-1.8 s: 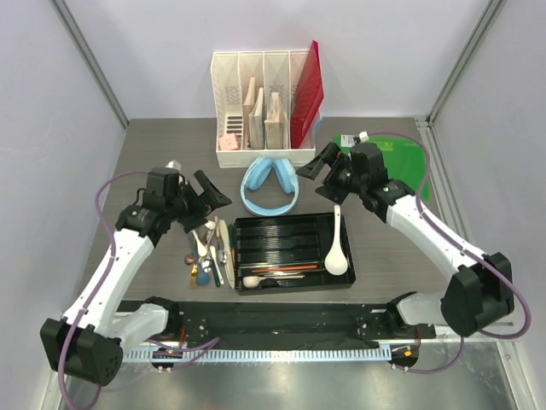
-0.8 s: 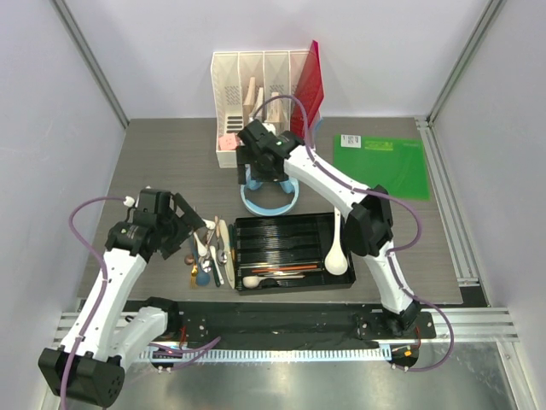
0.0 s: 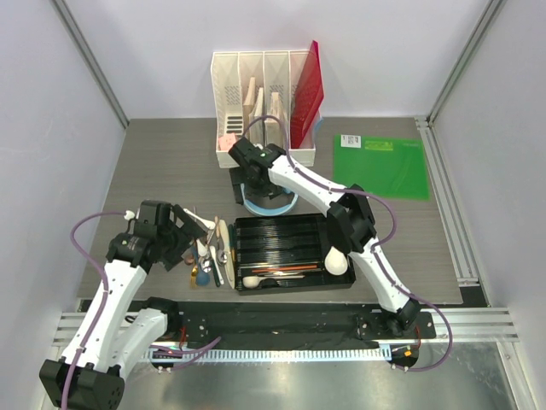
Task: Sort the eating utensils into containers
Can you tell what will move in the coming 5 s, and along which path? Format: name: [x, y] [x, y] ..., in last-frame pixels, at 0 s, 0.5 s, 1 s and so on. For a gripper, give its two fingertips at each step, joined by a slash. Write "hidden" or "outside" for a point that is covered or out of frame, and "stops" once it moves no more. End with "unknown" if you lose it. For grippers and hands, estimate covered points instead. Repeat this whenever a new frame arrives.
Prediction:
light blue headphones: [270, 186] [277, 188] [275, 193] [252, 193] [213, 177] [198, 176] [192, 180] [187, 181] [183, 181] stops
robot's left gripper: [183, 256]/[204, 233] [183, 257]/[204, 233] [185, 258]/[206, 234] [176, 260]/[196, 235] [167, 268]/[188, 242] [158, 278]/[179, 254] [159, 286]/[182, 263] [159, 286]/[181, 263] [158, 285]/[179, 261] [159, 282]/[180, 257] [153, 279]/[176, 254]
robot's right gripper: [243, 203]/[269, 198] [251, 215]/[265, 211] [253, 213]/[255, 213] [226, 210]/[228, 209] [191, 199]/[193, 198] [165, 190]/[166, 189] [163, 194]/[165, 193] [160, 198]/[171, 191] [172, 193]/[187, 185] [232, 138]/[249, 136] [229, 183]/[232, 182]

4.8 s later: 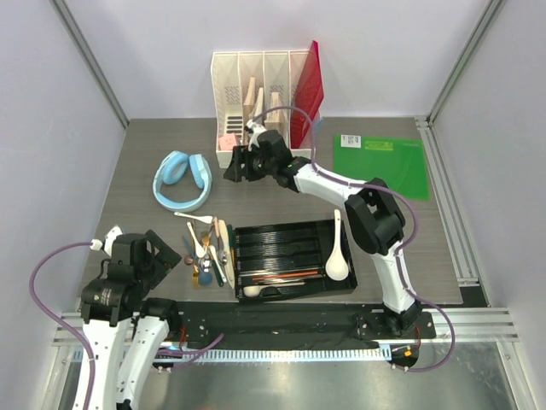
light blue headphones: [183, 181] [183, 181] [182, 179] [181, 174] [180, 172] [178, 171] [175, 169] [175, 169] [172, 167] stops
robot's right gripper: [225, 176]/[239, 173] [227, 200]/[227, 200] [199, 204]/[199, 204] [193, 198]/[193, 198] [209, 204]/[209, 204] [194, 192]/[194, 192] [188, 191]/[188, 191] [203, 189]/[203, 189] [193, 181]/[193, 181] [188, 183]/[188, 183] [185, 181]/[185, 181]

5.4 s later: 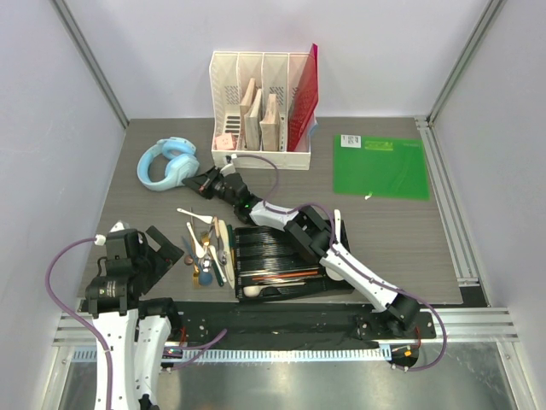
black cutlery tray: [294, 261] [294, 261] [294, 261] [294, 261] [294, 261] [294, 261] [294, 261] [285, 260] [264, 257] [266, 253] [271, 251]
large white serving spoon: [337, 248] [337, 248] [337, 248] [337, 248] [337, 248] [337, 248] [337, 248] [326, 257] [299, 277] [302, 272] [309, 266]
beige spoon: [272, 288] [272, 288] [272, 288] [272, 288] [272, 288] [272, 288] [271, 288] [261, 282] [234, 262] [237, 256] [243, 250]
orange chopsticks: [286, 276] [286, 276] [286, 276] [286, 276] [286, 276] [286, 276] [285, 276] [276, 273] [252, 263] [256, 258] [262, 253]
small white spoon: [196, 241] [196, 241] [196, 241] [196, 241] [196, 241] [196, 241] [196, 241] [193, 240] [183, 237] stops
cream knife: [227, 254] [227, 254] [227, 254] [227, 254] [227, 254] [227, 254] [227, 254] [223, 248] [210, 231] stops
blue spoon: [197, 261] [197, 261] [197, 261] [197, 261] [197, 261] [197, 261] [197, 261] [191, 261] [175, 259] stops
green-handled gold utensil: [212, 260] [212, 260] [212, 260] [212, 260] [212, 260] [212, 260] [212, 260] [207, 261] [191, 263] stops
robot's right gripper: [184, 182]/[184, 182] [184, 185]/[187, 190] [192, 180]/[197, 184] [227, 193]/[239, 192] [266, 235]/[283, 226] [271, 235]/[286, 223] [264, 232]/[279, 219] [273, 229]/[276, 226] [268, 219]/[270, 216] [274, 214]/[274, 214] [279, 210]/[279, 210]

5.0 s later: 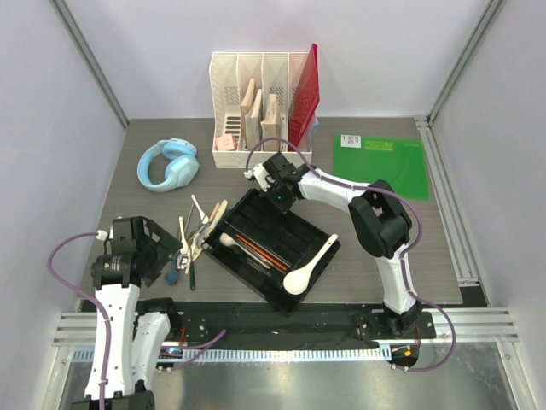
black cutlery tray: [271, 251] [273, 252] [282, 247] [285, 231] [281, 234] stops
large white serving spoon: [309, 266] [312, 265] [324, 251] [329, 226] [325, 224] stops
beige spoon: [243, 250] [247, 253] [257, 253] [263, 238] [260, 243] stops
orange chopsticks: [262, 253] [265, 254] [274, 250] [279, 236] [275, 239] stops
robot's left gripper: [161, 270]/[180, 246] [164, 271]/[183, 246] [163, 279]/[183, 255] [162, 282]/[183, 258] [163, 281]/[183, 257] [171, 267]/[188, 248] [198, 270]/[198, 270] [218, 256]/[218, 256] [233, 266]/[233, 266] [248, 264]/[248, 264] [263, 267]/[263, 267]
robot's right gripper: [279, 210]/[279, 210] [278, 210]/[279, 210] [279, 206]/[279, 206] [276, 191]/[276, 191] [261, 201]/[262, 195] [259, 186]/[264, 172] [268, 163]/[268, 163] [270, 179]/[270, 179] [271, 187]/[271, 187] stops

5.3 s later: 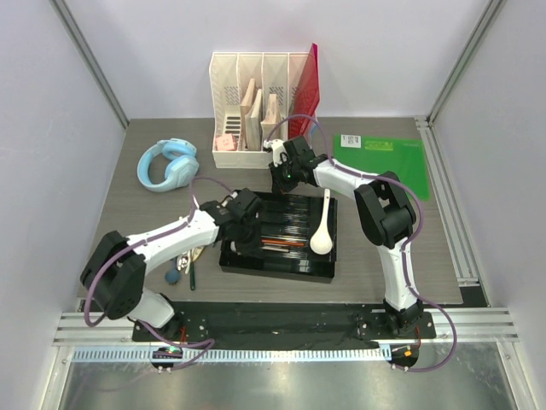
robot's left gripper: [263, 255]/[263, 255] [271, 263]/[271, 263] [269, 276]/[269, 276] [272, 277]/[272, 277] [286, 275]/[286, 275] [293, 267]/[294, 268] [278, 249]/[289, 252] [212, 218]/[236, 213] [194, 214]/[217, 205] [203, 200]/[224, 190] [174, 202]/[194, 188]
robot's right gripper: [272, 191]/[272, 191] [273, 191]/[273, 191] [273, 191]/[273, 191] [273, 198]/[273, 198] [271, 198]/[271, 198] [264, 193]/[264, 193] [270, 193]/[271, 192] [268, 176]/[275, 174] [303, 178]/[316, 180] [329, 156]/[339, 164] [338, 141]/[344, 151]

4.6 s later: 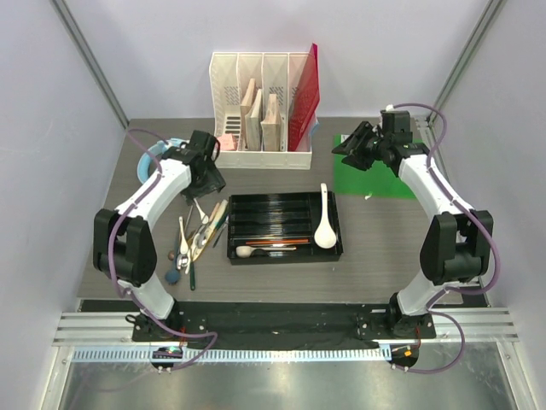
robot's left gripper: [196, 202]/[217, 190] [174, 204]/[194, 190] [178, 208]/[197, 193] [176, 209]/[198, 193] [167, 231]/[190, 214] [172, 227]/[191, 214] [175, 221]/[188, 212] [176, 222]/[186, 216] [181, 222]/[182, 221] [180, 222]/[180, 222] [176, 204]/[176, 204]
robot's right gripper: [334, 151]/[343, 160] [334, 138]/[340, 148] [339, 121]/[345, 128] [331, 130]/[340, 140] [328, 155]/[337, 164] [327, 159]/[335, 168] [327, 159]/[334, 168] stops

